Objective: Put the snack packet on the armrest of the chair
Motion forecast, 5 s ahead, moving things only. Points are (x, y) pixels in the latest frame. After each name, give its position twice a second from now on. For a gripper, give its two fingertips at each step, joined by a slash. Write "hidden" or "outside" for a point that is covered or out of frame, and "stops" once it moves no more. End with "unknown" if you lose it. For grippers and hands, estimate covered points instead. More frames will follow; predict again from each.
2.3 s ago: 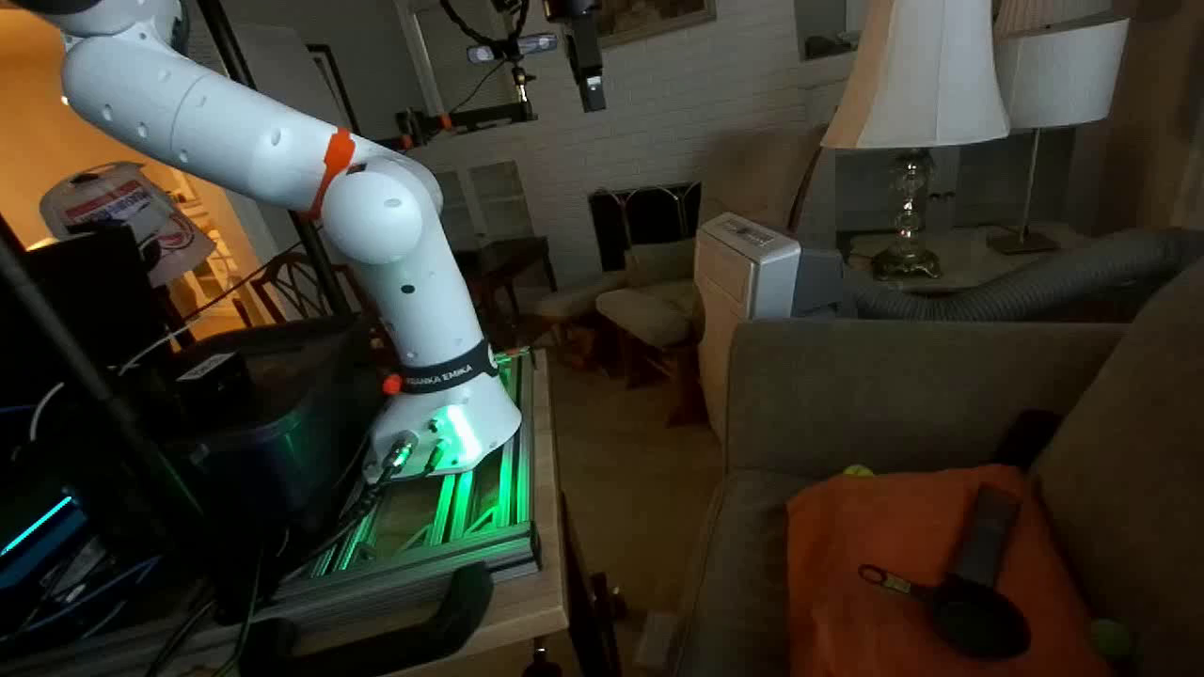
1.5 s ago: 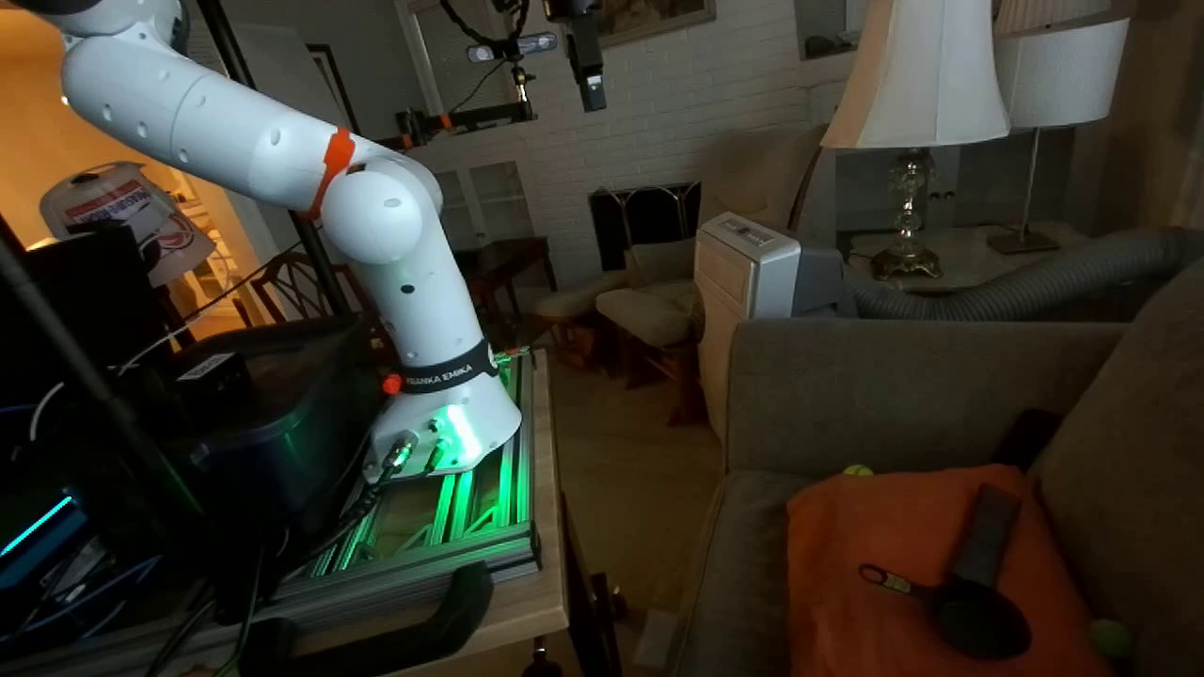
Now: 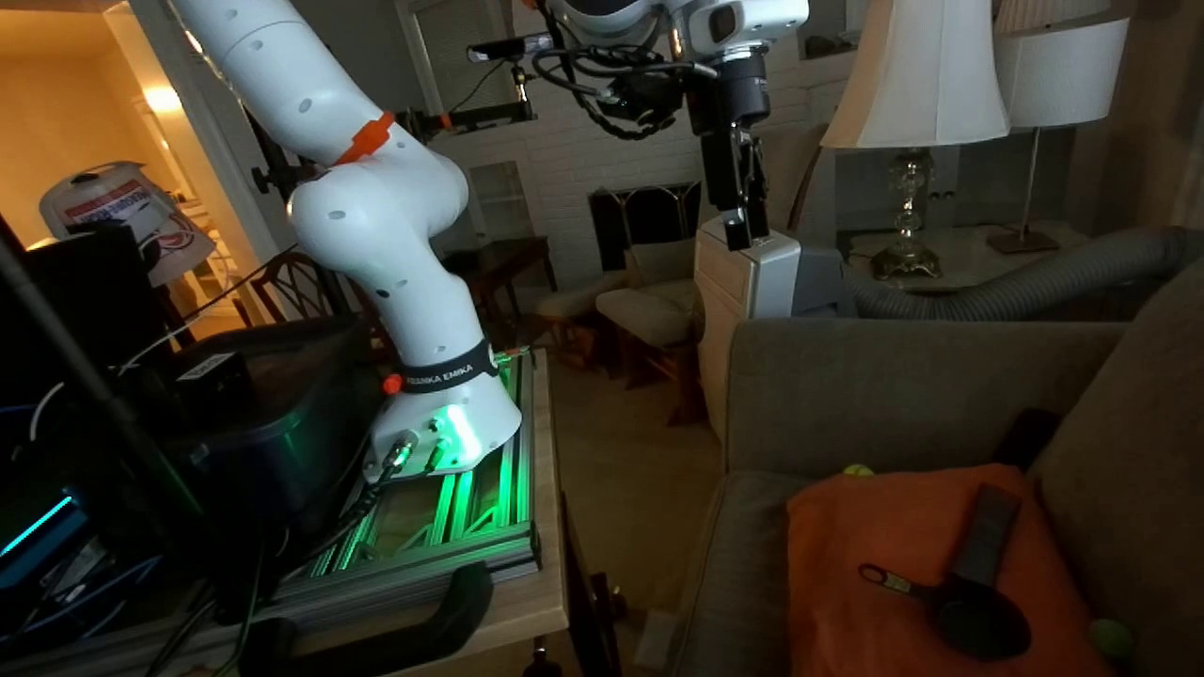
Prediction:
gripper: (743, 249)/(759, 239) (745, 247)/(761, 237) (822, 291)/(830, 261) (887, 295)/(870, 250) (980, 345)/(935, 290) (1026, 392)/(972, 334) (1077, 499)/(1031, 442) (1089, 623)/(1063, 563) (1095, 665)/(1083, 601) (1106, 666)/(1095, 601) (1094, 639)/(1080, 572)

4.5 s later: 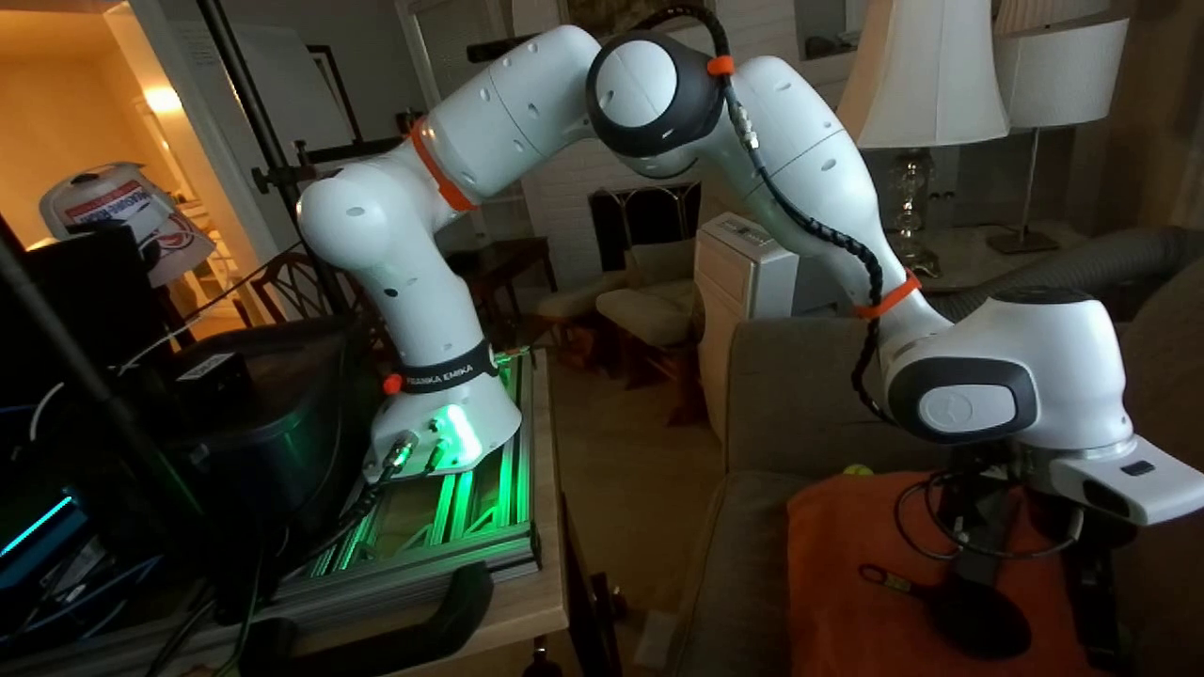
gripper: (1106, 667)/(1095, 601) (1095, 640)/(1081, 573) outside/(1087, 603) outside/(1086, 607) (1145, 653)/(1104, 579) (1108, 650)/(1075, 579) (1100, 653)/(1068, 582) (1108, 667)/(1074, 593) (1110, 672)/(1076, 598) outside/(1107, 620) outside/(1146, 650)

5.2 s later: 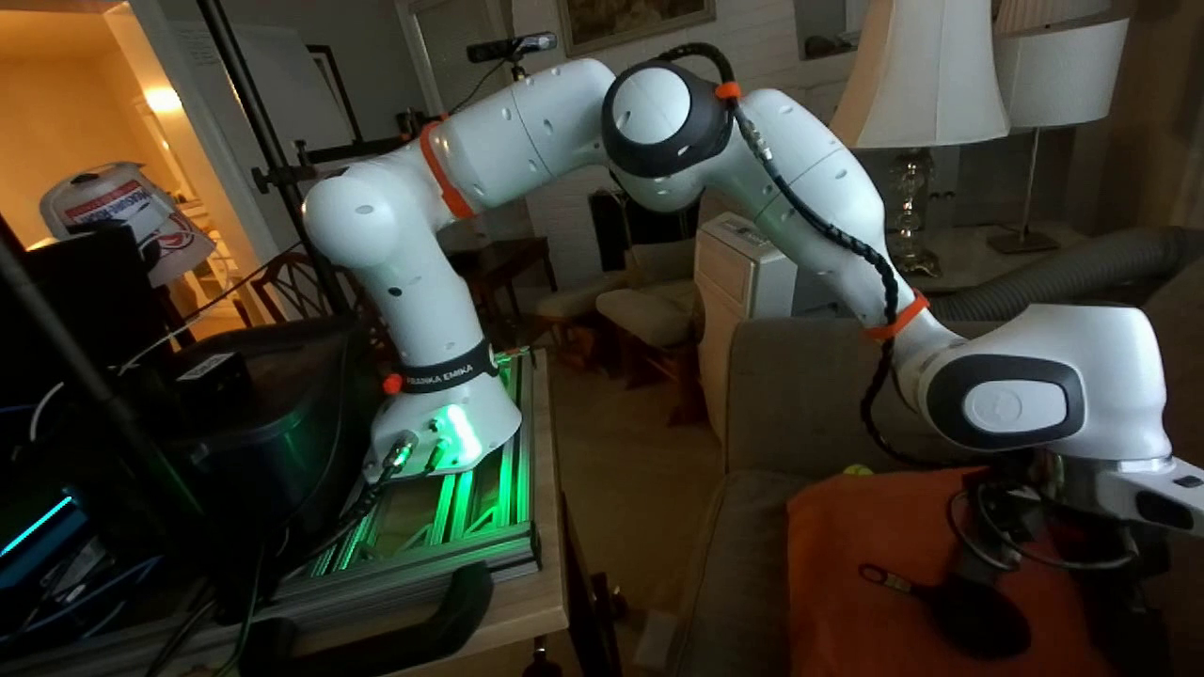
gripper: outside/(1109, 653) outside/(1042, 672) outside outside outside outside outside outside outside outside outside

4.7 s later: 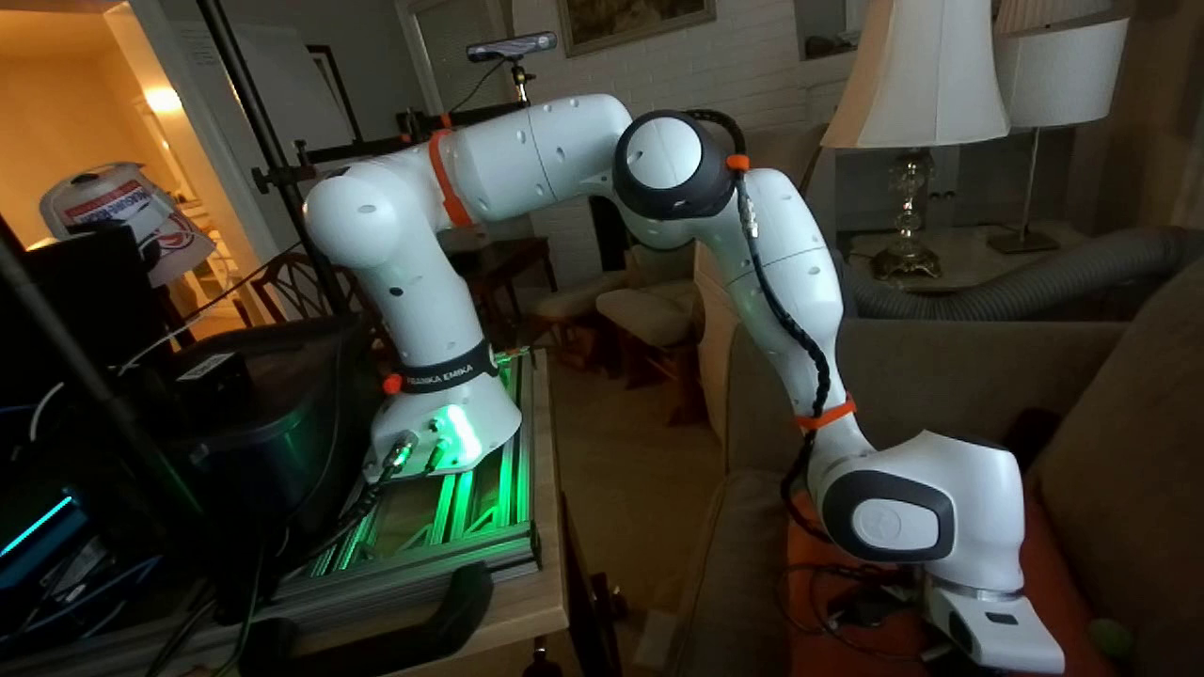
red Doritos snack packet: hidden hidden hidden hidden hidden hidden hidden hidden (997, 671) (1052, 622) (1129, 541)
gripper: outside outside outside outside outside outside outside outside outside (1088, 599)/(1088, 599) (1130, 493)/(1130, 493)

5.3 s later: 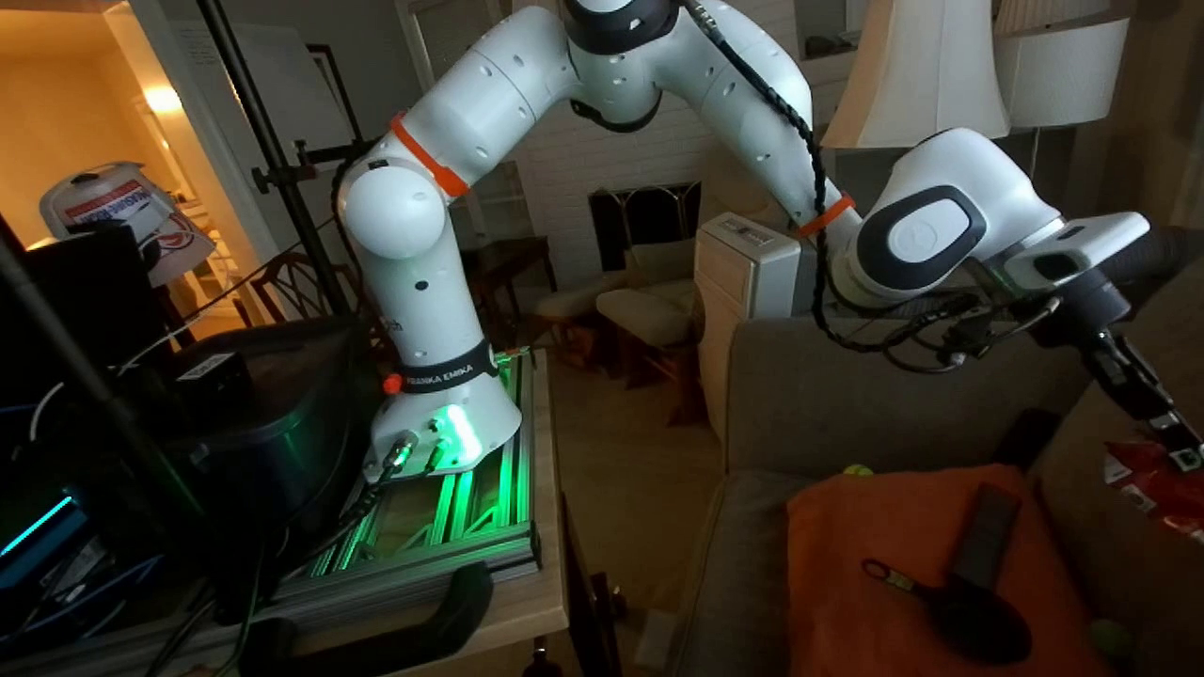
gripper: (1189, 445)/(1188, 445) outside outside outside outside outside outside outside outside outside outside

